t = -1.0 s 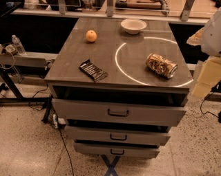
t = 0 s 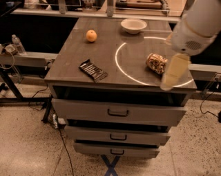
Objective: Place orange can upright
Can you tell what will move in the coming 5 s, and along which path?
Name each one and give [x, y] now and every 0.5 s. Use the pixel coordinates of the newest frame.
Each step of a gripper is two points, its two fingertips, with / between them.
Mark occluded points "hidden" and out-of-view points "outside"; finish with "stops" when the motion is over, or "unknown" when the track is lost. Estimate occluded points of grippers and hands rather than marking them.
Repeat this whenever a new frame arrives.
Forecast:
orange soda can: [162, 66] [162, 66] [162, 66] [162, 66] [162, 65] [163, 65] [166, 63] [150, 56] [132, 48] [124, 46] [126, 45]
robot gripper: [166, 88]/[166, 42] [150, 79]/[158, 42] [143, 73]/[156, 46] [146, 73]/[161, 49] [148, 72]/[162, 51] [150, 70]/[162, 54] [153, 67]/[161, 56] [138, 60]/[145, 47] [122, 51]/[127, 36] [114, 47]/[120, 33] [117, 43]/[122, 31]

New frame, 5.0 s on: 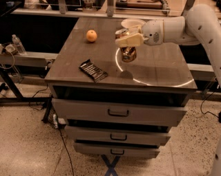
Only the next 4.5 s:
orange soda can: [126, 45] [130, 45] [128, 43] [133, 42] [134, 46] [134, 49] [134, 52] [134, 54] stops
robot gripper: [117, 43]/[122, 31] [121, 41]/[125, 31] [120, 40]/[124, 29] [124, 41]/[127, 28] [126, 46]/[129, 33] [127, 49]/[130, 36] [127, 51]/[131, 38] [130, 56]/[135, 38] [137, 63]/[145, 33] [164, 46]/[183, 14]

